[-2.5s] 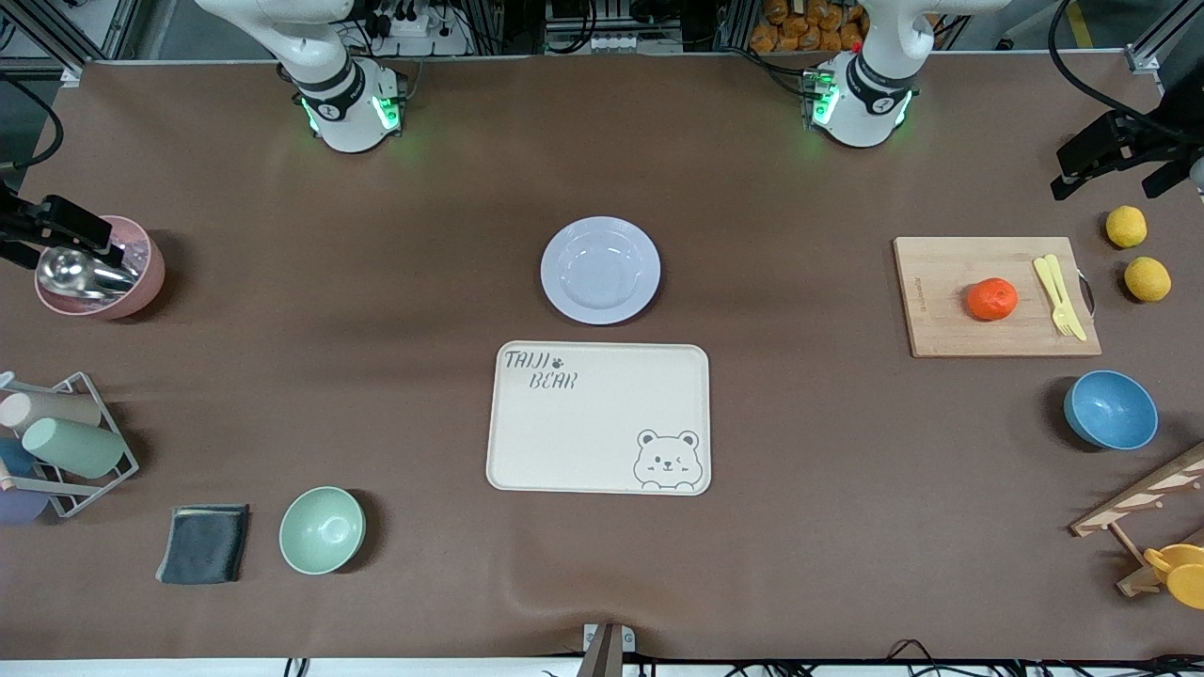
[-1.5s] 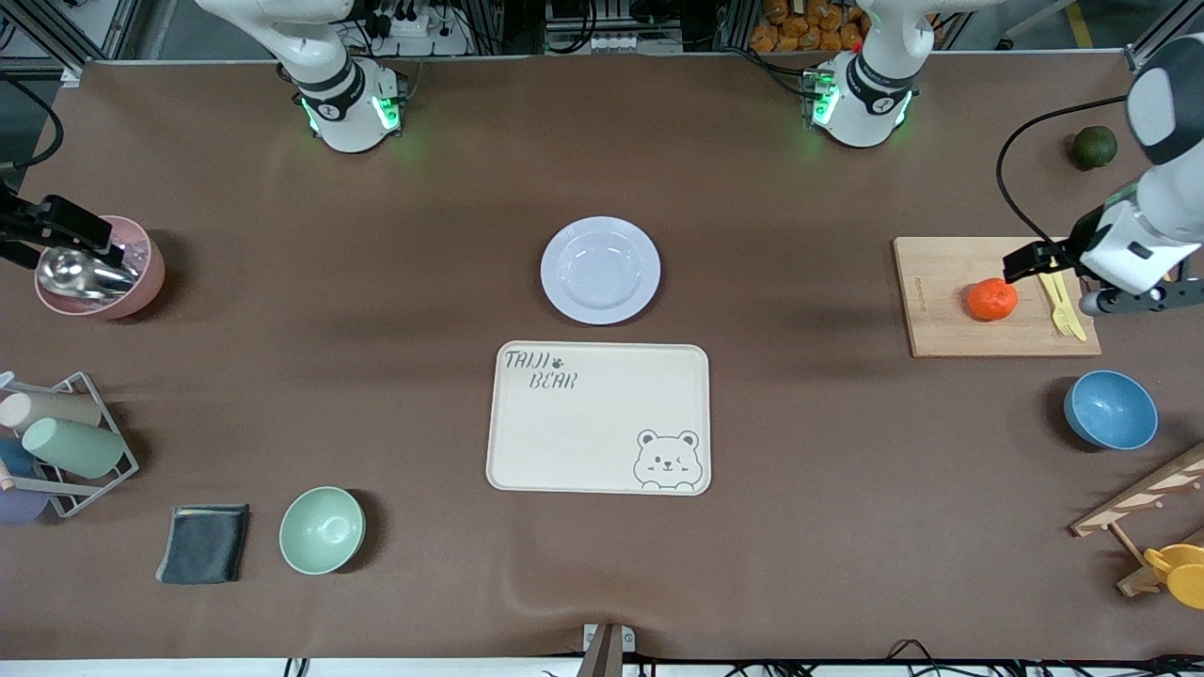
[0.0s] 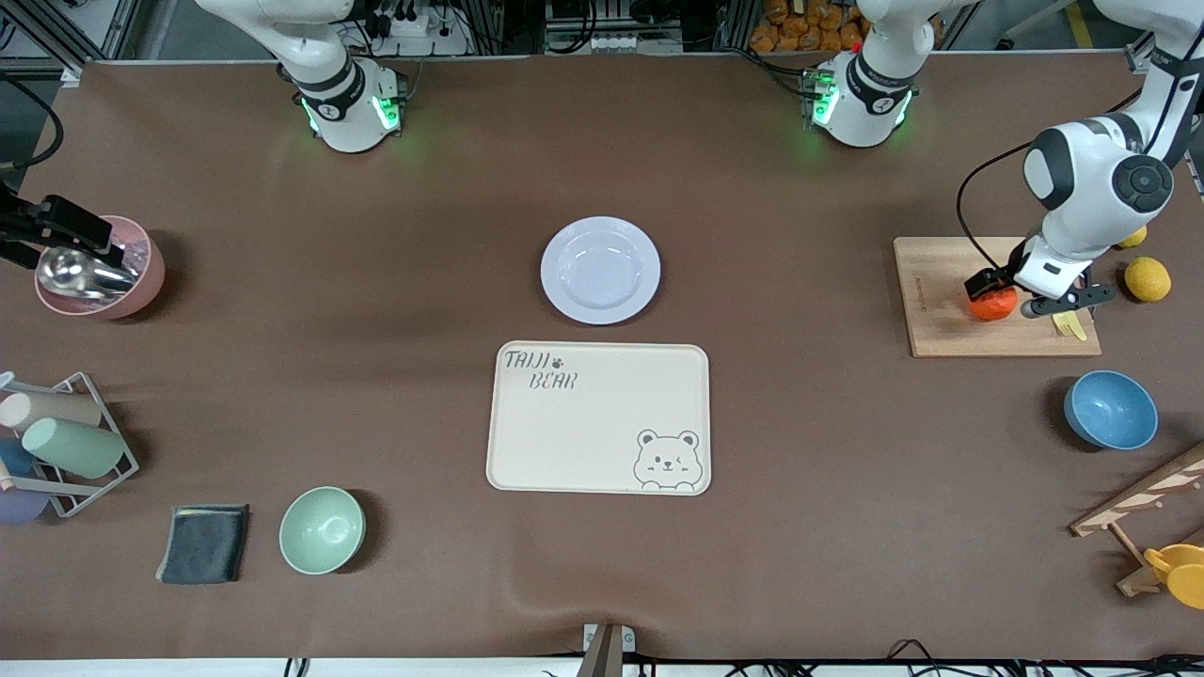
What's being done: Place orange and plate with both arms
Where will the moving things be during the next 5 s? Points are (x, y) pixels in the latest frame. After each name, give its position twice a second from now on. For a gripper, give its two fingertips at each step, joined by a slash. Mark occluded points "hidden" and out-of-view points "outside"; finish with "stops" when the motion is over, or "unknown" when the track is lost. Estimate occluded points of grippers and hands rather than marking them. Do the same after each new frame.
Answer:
orange: (991, 299) (992, 302) (993, 306) (965, 335) (852, 317) hidden hidden hidden (595, 250) stops
robot's left gripper: (975, 298)/(1022, 287) (968, 302)/(1014, 292) (974, 306)/(1009, 298) (953, 335)/(994, 333) (834, 318)/(879, 316) (691, 263)/(730, 255) (599, 224)/(634, 212) (577, 251)/(609, 238) (575, 268)/(617, 247) (620, 310)/(666, 281) (832, 395)/(881, 359)
robot's right gripper: (41, 262)/(118, 261) (41, 262)/(118, 261) (41, 262)/(118, 261) (42, 262)/(118, 261) (105, 277)/(176, 271) (174, 274)/(234, 265) (256, 299)/(301, 294) (300, 309)/(340, 305) (338, 312)/(376, 307) (400, 306)/(432, 301) (442, 284)/(475, 278)

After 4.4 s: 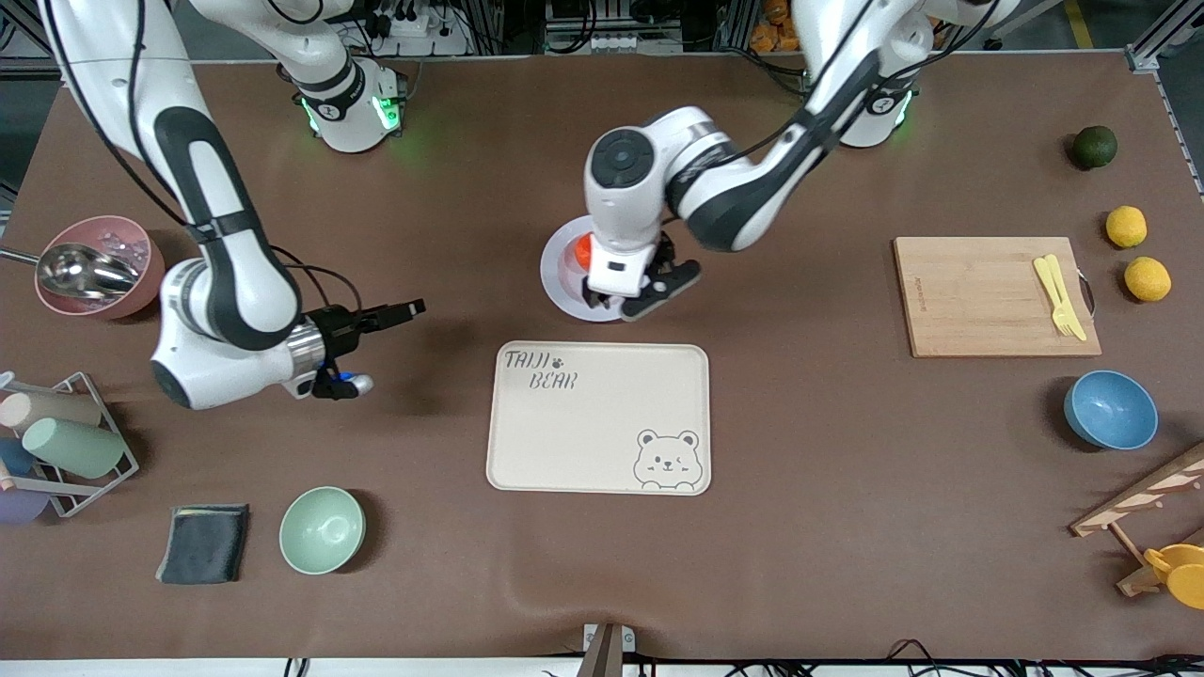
orange: (595, 250) (595, 250) (595, 250) (595, 250) (595, 250) (595, 250) (595, 250) (599, 254) (602, 262) (599, 284) (591, 314)
pale lavender plate: (600, 269) (600, 269) (600, 269) (600, 269) (600, 269) (600, 269) (600, 269) (603, 269) (606, 270) (608, 275) (605, 295)
robot's left gripper: (606, 302)/(650, 274) (788, 384)/(837, 349) (972, 394)/(1029, 365) (1069, 296)/(1136, 271) (1070, 266)/(1140, 247) (1066, 255)/(1136, 237) stops
robot's right gripper: (389, 309)/(421, 304) (439, 288)/(472, 283) (489, 267)/(521, 262) (522, 255)/(553, 251) (535, 256)/(566, 253) (543, 255)/(573, 255) (549, 257)/(576, 259) (559, 259)/(575, 261) (570, 261)/(573, 262) (573, 266)/(576, 266) (571, 284)/(573, 283)

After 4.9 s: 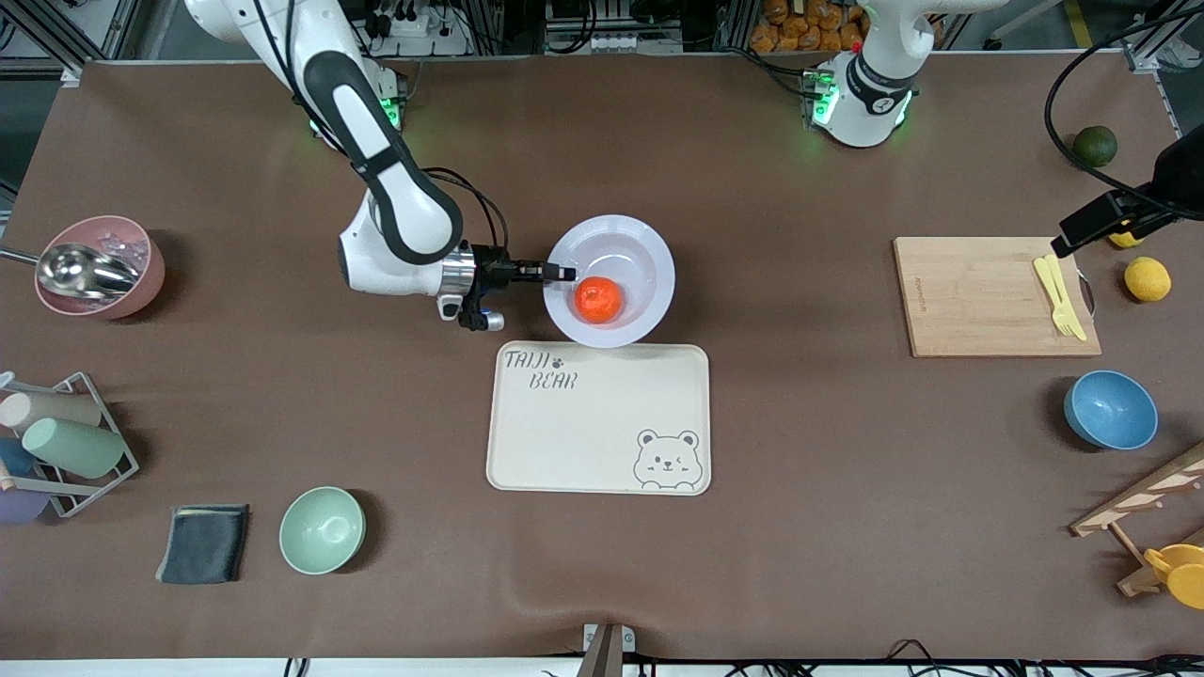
orange: (596, 299) (578, 352) (578, 395) (587, 410) (597, 412) (597, 421) stops
pale lavender plate: (609, 280) (593, 335) (591, 378) (598, 393) (607, 395) (608, 403) stops
robot's left gripper: (1059, 251)/(1129, 233) (1055, 252)/(1125, 234) (1038, 275)/(1105, 258) (1039, 274)/(1107, 258) (1070, 262)/(1141, 244) (1065, 240)/(1138, 223) (1045, 234)/(1117, 219) (1038, 235)/(1110, 220) (1023, 239)/(1098, 226) stops
robot's right gripper: (572, 274)/(575, 274) (555, 325)/(557, 324) (546, 381)/(549, 380) (556, 389)/(559, 388) (565, 388)/(569, 388) (566, 396)/(569, 396) (564, 402)/(568, 402) (551, 407)/(574, 406) (537, 411)/(572, 409) (497, 407)/(532, 406) (341, 340)/(381, 333)

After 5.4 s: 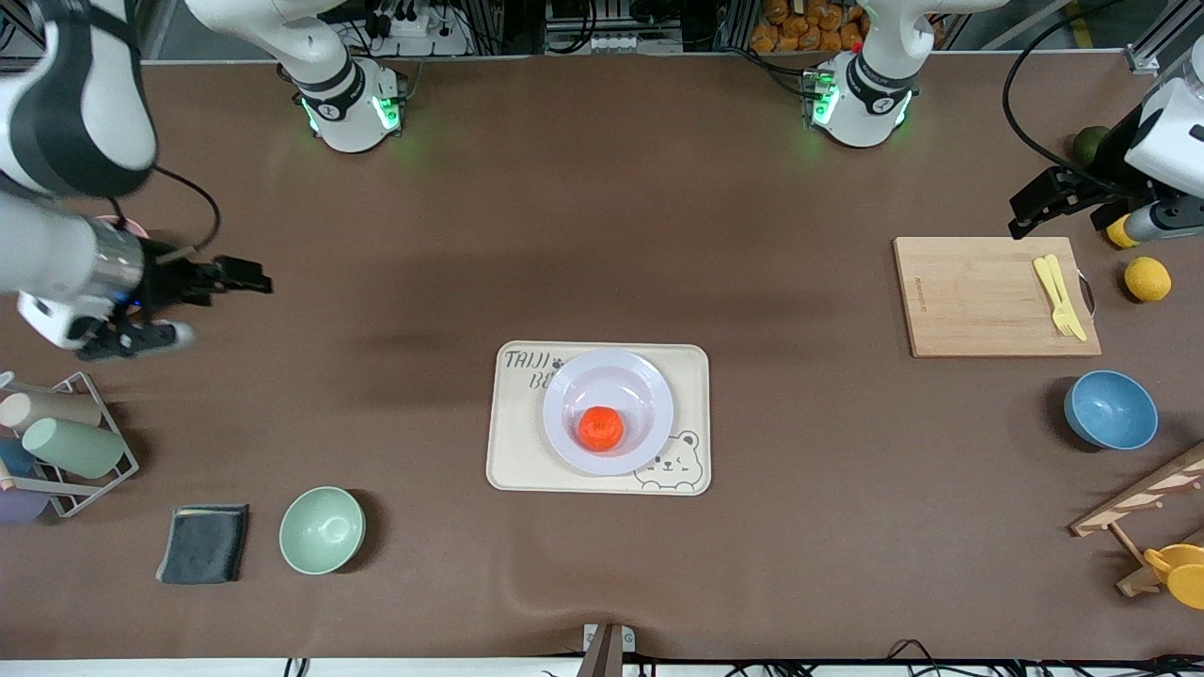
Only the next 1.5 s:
robot's right gripper: (208, 297)/(265, 285) (119, 234)/(187, 234) (56, 223)/(132, 227) (49, 235)/(127, 238)

